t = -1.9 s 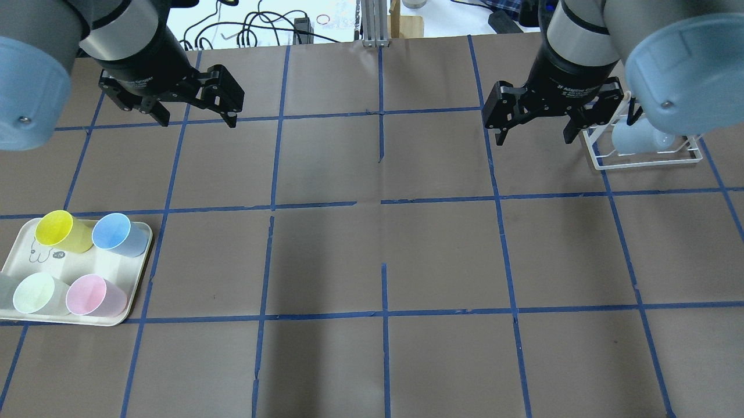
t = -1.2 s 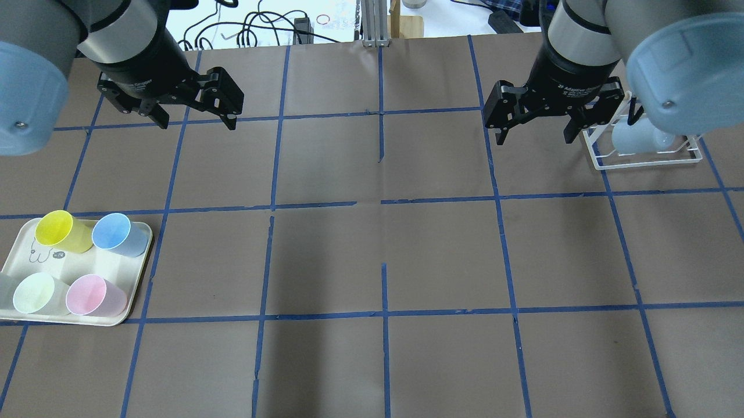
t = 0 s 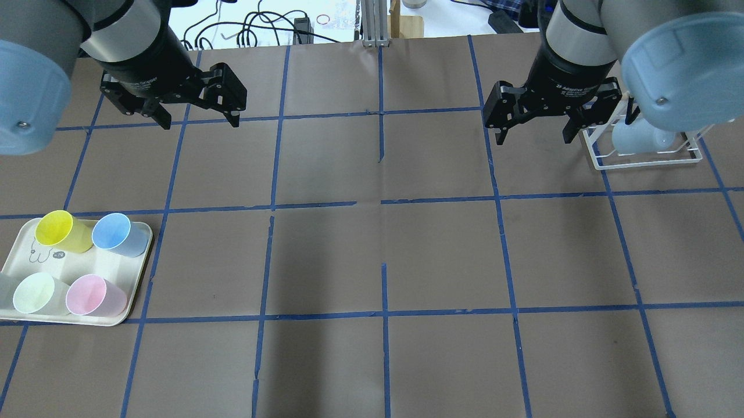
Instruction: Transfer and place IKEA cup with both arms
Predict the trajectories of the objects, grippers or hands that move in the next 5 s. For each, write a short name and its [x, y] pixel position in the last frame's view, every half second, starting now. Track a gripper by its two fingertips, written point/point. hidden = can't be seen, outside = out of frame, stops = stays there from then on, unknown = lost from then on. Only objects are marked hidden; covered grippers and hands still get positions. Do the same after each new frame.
robot's left gripper: [171, 123]/[234, 121] [173, 127]/[235, 126] [177, 122]/[239, 120] [178, 120]/[240, 116] [176, 119]/[238, 116] [181, 128]/[242, 125] [180, 143]/[241, 141] [176, 146]/[238, 143] [173, 145]/[235, 142] [162, 136]/[225, 134] [164, 132]/[227, 130]
robot's right gripper: [500, 139]/[563, 139] [501, 140]/[563, 139] [499, 140]/[561, 139] [496, 143]/[556, 142] [494, 142]/[554, 141] [492, 140]/[551, 139] [492, 140]/[550, 139] [493, 141]/[551, 139] [547, 132]/[606, 128] [669, 129]/[728, 125] [728, 137]/outside

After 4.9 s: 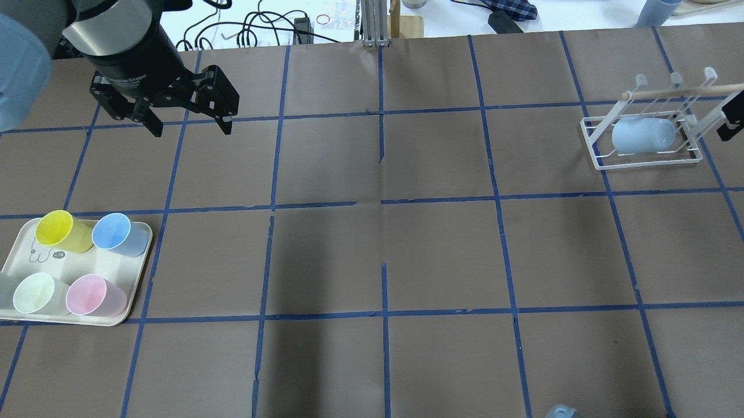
light blue cup: [643, 136] [643, 136] [643, 136] [643, 136] [643, 136] [643, 136] [643, 135] [650, 129] [666, 121] [667, 128] [566, 121]
robot's right gripper: [722, 135]/outside [709, 132]/outside [665, 122]/[708, 117] [648, 129]/[687, 125] [641, 140]/[679, 137] [638, 140]/[674, 137] [640, 137]/[674, 134] [645, 134]/[672, 131] [669, 122]/[699, 119] [659, 133]/[688, 134] [581, 125]/[600, 140]

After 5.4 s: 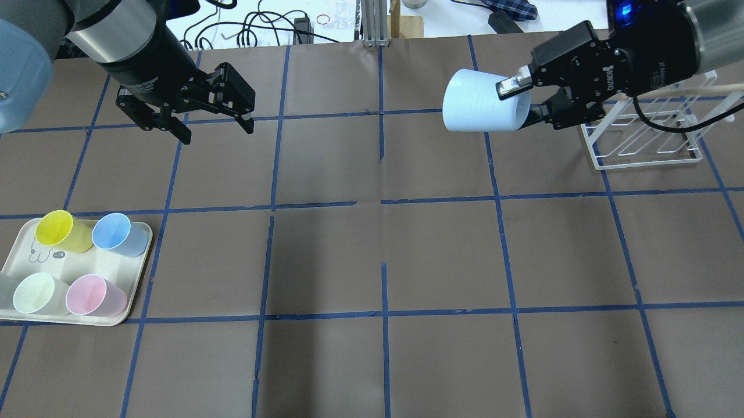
light blue cup: [485, 101] [422, 100] [396, 98] [386, 94] [381, 90] [381, 91] [379, 93] [374, 95] stops
robot's left gripper: [191, 139]/[249, 130] [220, 148]/[267, 125] [249, 158]/[276, 115] [286, 185]/[300, 136] [321, 179]/[327, 124] [347, 160]/[345, 97] [356, 152]/[351, 87] [363, 149]/[356, 88] [368, 144]/[362, 93] [370, 124]/[369, 112] [370, 121]/[370, 116]
robot's right gripper: [499, 95]/[512, 123] [433, 86]/[446, 125] [408, 84]/[420, 126] [392, 76]/[404, 119] [392, 75]/[404, 119] [392, 77]/[404, 120] [392, 77]/[404, 120] [388, 80]/[400, 122] [379, 84]/[393, 126] [379, 84]/[393, 127] [384, 71]/[403, 135]

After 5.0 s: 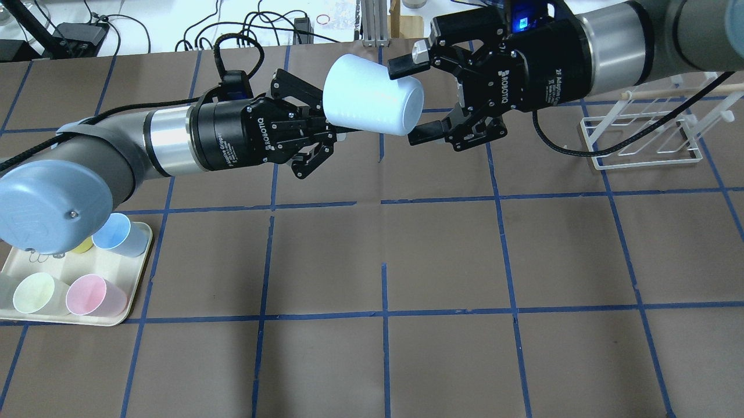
light blue cup: [372, 95] [353, 110] [313, 144] [248, 166] [158, 176] [68, 187] [20, 201] [5, 213] [10, 222] [18, 230] [20, 232]
robot's left gripper: [370, 121]/[370, 116] [365, 120]/[364, 116] [322, 141]/[322, 138] [233, 191]/[234, 190] [138, 194]/[139, 193] [53, 176]/[55, 176] outside outside outside [5, 213]/[5, 214] [9, 216]/[10, 217]
robot's right gripper: [384, 71]/[403, 135] [397, 59]/[416, 125] [450, 90]/[475, 144] [519, 156]/[567, 180] [588, 148]/[654, 157] [574, 126]/[642, 132] [539, 118]/[605, 120] [525, 118]/[589, 118] [510, 120]/[574, 119] [505, 120]/[567, 117] [505, 118]/[569, 115]

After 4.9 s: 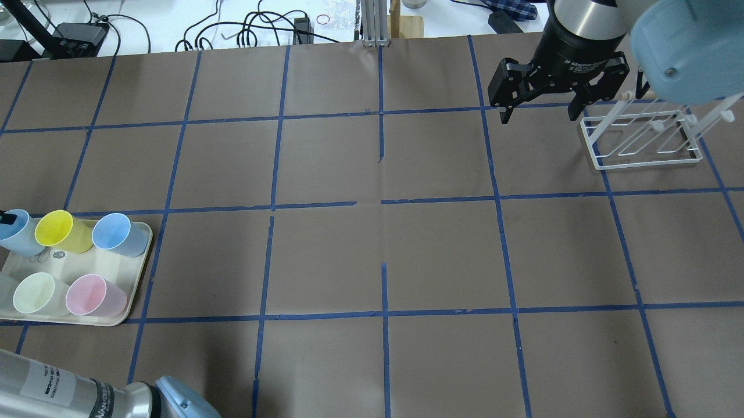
robot's left gripper: [9, 216]/[9, 217] [9, 214]/[10, 215] [8, 209]/[13, 218] outside/[5, 213] outside/[16, 167] [48, 111]/[75, 123] [114, 99]/[154, 104] [173, 112]/[227, 111] [188, 132]/[249, 129] [147, 137]/[212, 132] [144, 128]/[209, 122]
robot's right gripper: [505, 118]/[568, 116] [506, 117]/[569, 115] [506, 117]/[569, 115] [508, 117]/[571, 114] [511, 114]/[574, 112] [513, 111]/[577, 110] [512, 112]/[576, 110] [513, 111]/[578, 109] [523, 103]/[588, 102] stops

